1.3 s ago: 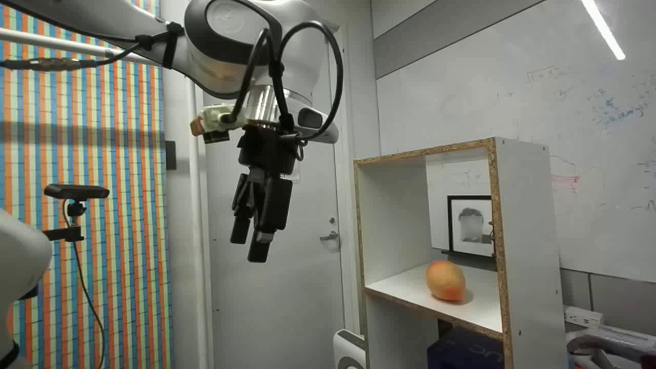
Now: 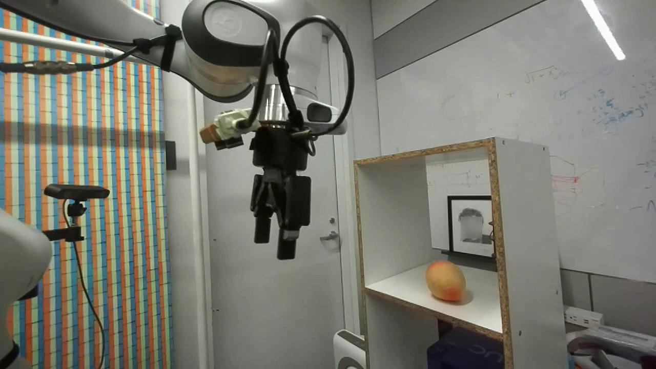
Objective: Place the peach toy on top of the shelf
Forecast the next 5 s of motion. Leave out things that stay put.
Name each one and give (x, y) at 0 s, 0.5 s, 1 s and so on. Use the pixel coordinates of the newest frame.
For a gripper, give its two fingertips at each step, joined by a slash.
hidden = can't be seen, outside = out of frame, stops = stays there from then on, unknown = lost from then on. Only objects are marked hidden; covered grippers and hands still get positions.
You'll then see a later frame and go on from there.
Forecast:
peach toy: (446, 281) (446, 281) (446, 281) (448, 281) (451, 281) (446, 283) (416, 282) (385, 195) (394, 77) (430, 108) (433, 126)
gripper: (287, 258)/(264, 244) (391, 261)/(351, 253) (429, 273)/(388, 269) (461, 272)/(418, 269) (473, 284)/(429, 277) (469, 287)/(433, 281) (433, 298)/(397, 287) (401, 203)/(371, 196) (406, 81)/(381, 82) (440, 112)/(419, 109) (442, 140)/(420, 134)

